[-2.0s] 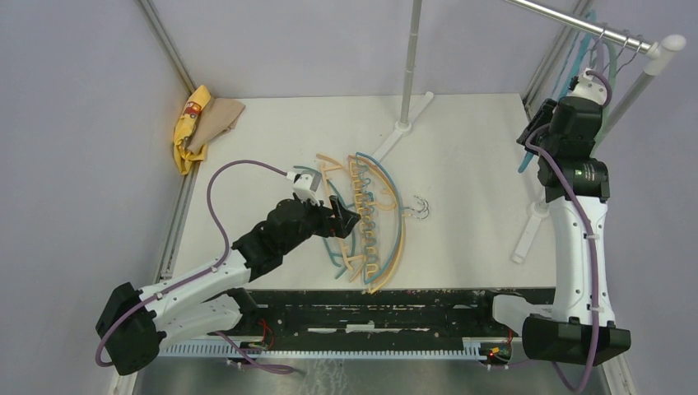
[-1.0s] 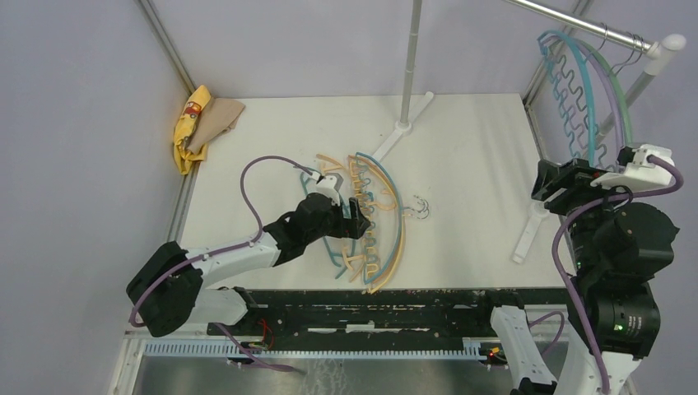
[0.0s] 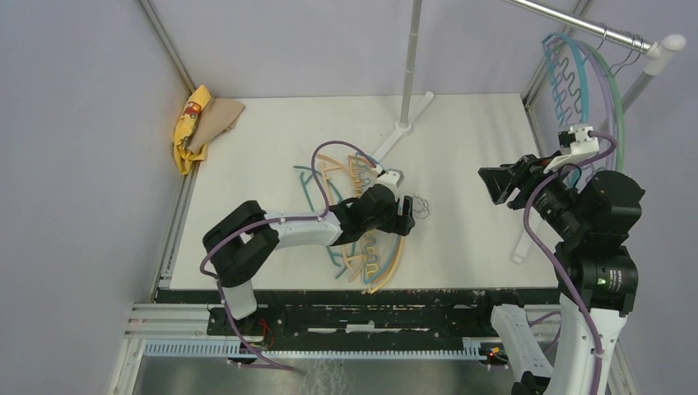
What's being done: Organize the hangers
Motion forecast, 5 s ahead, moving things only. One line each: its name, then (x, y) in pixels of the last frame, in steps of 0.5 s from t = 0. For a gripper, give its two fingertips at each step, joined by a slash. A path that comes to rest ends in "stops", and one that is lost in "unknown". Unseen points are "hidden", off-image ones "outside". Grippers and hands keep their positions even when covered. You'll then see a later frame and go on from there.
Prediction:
blue wavy hanger: (380, 218) (380, 218) (378, 213) (376, 192) (362, 174) (368, 162) (380, 158) (381, 146) (422, 134) (450, 98) (488, 78)
yellow wavy hanger: (383, 226) (383, 226) (379, 222) (371, 217) stops
purple wavy hanger: (591, 111) (593, 111) (591, 111) (590, 113) (587, 115) (584, 116) (581, 117) (579, 116) stops
green wavy hanger: (602, 115) (602, 115) (599, 115) (598, 117) (596, 119) (592, 120) (589, 121) (586, 120) stops
robot's left gripper: (390, 216)/(413, 223) (394, 222)/(403, 225) (399, 223)/(399, 223) (395, 195)/(395, 195) (367, 174)/(367, 174) (387, 150)/(387, 150) (396, 147)/(396, 147) (399, 142)/(399, 142) (351, 163)/(370, 163) (340, 191)/(363, 193) (328, 193)/(352, 197)
robot's right gripper: (481, 167)/(501, 164) (477, 170)/(496, 167) (476, 170)/(495, 167) (461, 172)/(476, 169) (439, 191)/(456, 187) (398, 199)/(414, 191) (379, 202)/(397, 193) (389, 198)/(390, 197) (424, 197)/(425, 197) (450, 154)/(451, 154) (478, 132)/(479, 132)

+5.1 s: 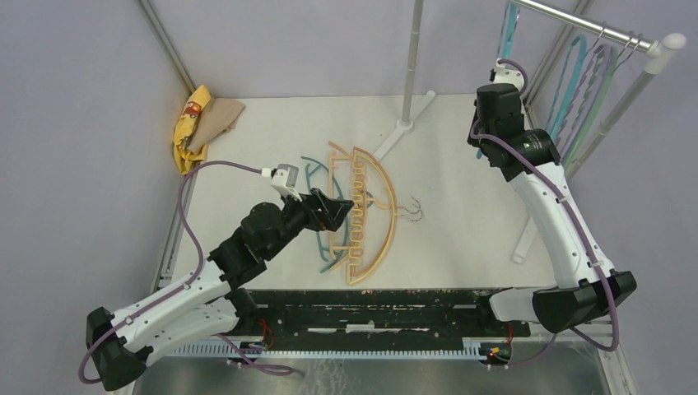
blue wavy hanger: (496, 74) (517, 74) (535, 74) (533, 95) (537, 99) (537, 88) (537, 90) (533, 91) stops
yellow wavy hanger: (371, 217) (371, 217) (371, 217) (371, 217) (371, 217) (371, 217) (371, 217) (371, 217) (368, 204) (364, 179) (353, 163)
peach plastic hanger: (348, 204) (348, 204) (348, 204) (348, 204) (348, 204) (348, 204) (348, 204) (348, 204) (344, 191) (340, 185) (340, 185)
green wavy hanger: (583, 118) (587, 115) (589, 111) (594, 118) (598, 118) (598, 117) (592, 117) (581, 116) stops
robot's left gripper: (327, 197)/(351, 201) (324, 201)/(348, 205) (324, 205)/(349, 209) (328, 210)/(354, 213) (335, 217)/(361, 220) (365, 217)/(391, 226) (375, 231)/(396, 239) (391, 224)/(406, 230) (389, 224)/(389, 224) (373, 185)/(373, 185) (379, 147)/(379, 147)
robot's right gripper: (482, 130)/(483, 131) (495, 123)/(496, 123) (503, 119)/(510, 122) (506, 123)/(534, 135) (525, 146)/(561, 155) (481, 166)/(504, 163) (468, 179)/(488, 174) (465, 182)/(484, 178) (463, 183)/(482, 179) (450, 197)/(466, 191) (436, 191)/(449, 185)

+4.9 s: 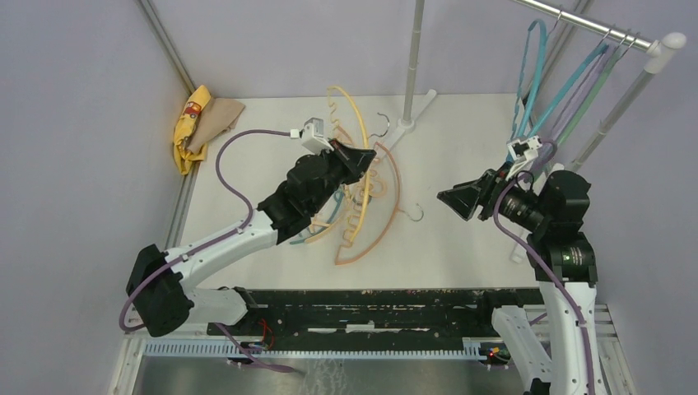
blue wavy hanger: (556, 110) (565, 110) (575, 112) (572, 111) (576, 109) (572, 109) (575, 109) (572, 110) (571, 110) (575, 110) (578, 108)
yellow wavy hanger: (351, 165) (365, 149) (369, 147) (368, 147) (390, 141) (390, 143) (417, 126) (451, 92) (469, 72) (485, 66) (490, 61)
purple wavy hanger: (568, 115) (577, 116) (584, 116) stops
green wavy hanger: (575, 118) (583, 119) (591, 119) (592, 119) (600, 119) (598, 119) stops
robot's left gripper: (373, 152)/(373, 152) (386, 133)/(386, 133) (388, 129)/(388, 129) (386, 132)/(386, 132) (410, 126)/(410, 126) (402, 136)/(402, 136) (372, 144)/(390, 147) (355, 197)/(375, 204) (348, 205)/(368, 212) (344, 208)/(364, 216) (346, 215)/(365, 221)
robot's right gripper: (439, 192)/(453, 186) (390, 195)/(405, 187) (381, 193)/(398, 185) (387, 193)/(405, 183) (379, 195)/(396, 187) (394, 197)/(395, 196) (419, 191)/(422, 190) (450, 156)/(453, 155) (457, 136)/(460, 136) (470, 116)/(473, 117) (474, 107)/(477, 108)

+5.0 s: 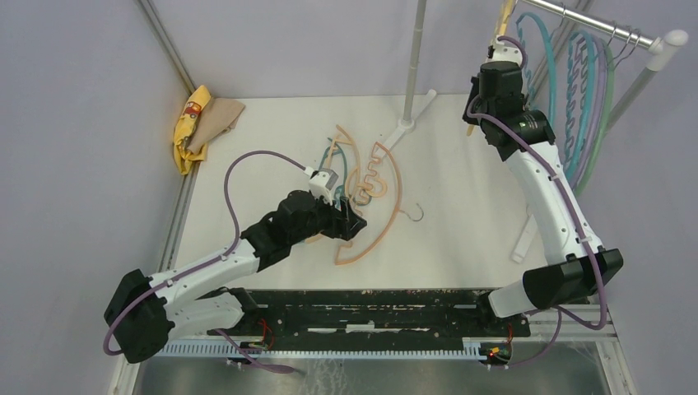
blue wavy hanger: (578, 108) (578, 106) (585, 103) (592, 108) (592, 112) (586, 105) (574, 105) (563, 107) (554, 108) (559, 105) (562, 104)
blue wavy hanger: (539, 87) (558, 98) (574, 97) (580, 104) (566, 110) (570, 100) (565, 102) (557, 104) (548, 104) stops
yellow wavy hanger: (491, 61) (506, 65) (543, 69) (552, 78) (545, 92) (550, 91) (544, 91) (536, 93) (523, 91) (525, 90) (532, 92)
orange wavy hanger: (373, 207) (373, 207) (373, 207) (373, 207) (373, 207) (373, 207) (373, 207) (373, 206) (374, 202) (364, 183) (346, 137)
purple wavy hanger: (586, 113) (584, 111) (591, 108) (599, 112) (601, 116) (592, 110) (581, 110) (573, 111) stops
green wavy hanger: (593, 117) (591, 115) (595, 112) (605, 115) (609, 119) (599, 113) (587, 113) (579, 113) stops
robot's left gripper: (346, 215)/(365, 222) (346, 219)/(366, 225) (345, 221)/(364, 227) (345, 223)/(364, 230) (347, 225)/(367, 231) (350, 232)/(369, 238) (366, 241)/(385, 250) (388, 216)/(408, 226) (395, 215)/(395, 215) (387, 184)/(387, 184) (365, 131)/(365, 131)
robot's right gripper: (474, 106)/(477, 107) (489, 102)/(492, 103) (512, 116)/(515, 117) (513, 125)/(530, 132) (523, 133)/(559, 146) (533, 139)/(572, 150) (518, 141)/(555, 144) (494, 150)/(525, 148) (487, 160)/(514, 155) (469, 143)/(488, 138) (405, 134)/(420, 128)

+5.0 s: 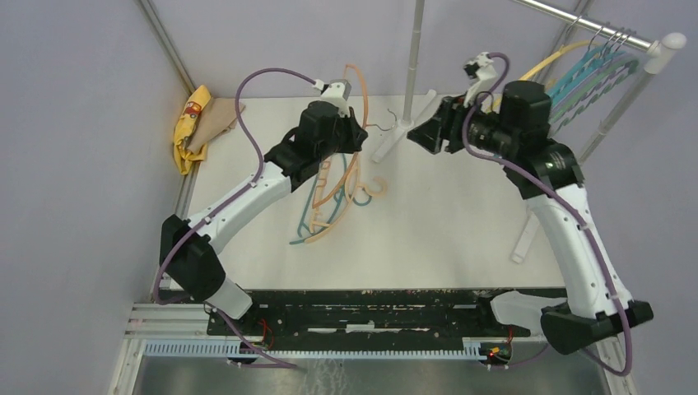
blue wavy hanger: (562, 104) (560, 107) (564, 107) (566, 108) (566, 109) (567, 110) (568, 110) (569, 110) (572, 109) stops
blue wavy hanger: (551, 100) (554, 104) (552, 103) (555, 105) (556, 106) (557, 105) (558, 105) (561, 106) (564, 104) stops
yellow wavy hanger: (531, 92) (538, 93) (534, 95) (538, 96) (538, 97) (539, 97) (540, 97) (542, 97) (545, 97) (549, 94) (552, 97)
orange wavy hanger: (346, 137) (347, 127) (349, 129) (347, 122) (383, 124) (422, 97) (451, 81) (471, 70) (495, 71) (519, 73) (521, 82)
robot's left gripper: (365, 134)/(365, 134) (363, 111)/(363, 111) (359, 110)/(359, 110) (355, 102)/(355, 102) (320, 131)/(342, 126) (314, 167)/(339, 165) (311, 170)/(337, 168) (310, 174)/(336, 173) (309, 176)/(335, 175) stops
robot's right gripper: (409, 133)/(425, 127) (362, 153)/(380, 146) (352, 161)/(371, 154) (350, 165)/(363, 160) (381, 162)/(396, 159) (420, 132)/(439, 131) (444, 126)/(461, 128) (448, 110)/(466, 113) (476, 99)/(493, 104) (495, 100)/(511, 107) (493, 100)/(524, 113)

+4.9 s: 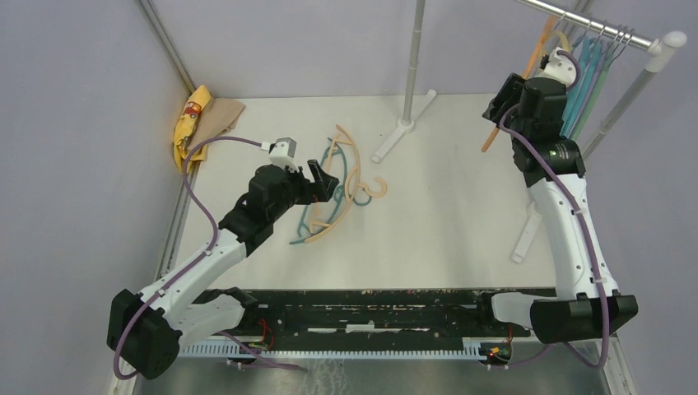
orange wavy hanger: (520, 82) (523, 83) (526, 84) (525, 88) (522, 87) (520, 87) (522, 89) (523, 91) (526, 91) stops
peach plastic hanger: (340, 185) (340, 185) (340, 185) (340, 185) (340, 185) (341, 185) (340, 175) (341, 142) (355, 133) (358, 128) (400, 117)
robot's left gripper: (311, 181)/(337, 180) (313, 183)/(339, 183) (321, 193)/(345, 193) (330, 211)/(350, 213) (339, 207)/(354, 210) (350, 205)/(351, 205) (351, 197)/(351, 197) (357, 152)/(357, 152) (372, 131)/(372, 131) (374, 127)/(374, 127) (354, 139)/(373, 133)
robot's right gripper: (494, 101)/(518, 112) (496, 107)/(533, 121) (494, 104)/(530, 108) (439, 115)/(466, 111) (423, 128)/(449, 122) (421, 133)/(445, 128) (410, 154)/(429, 149) (380, 173)/(399, 164) (362, 184)/(380, 174) (367, 179)/(369, 178) (397, 176)/(403, 174)

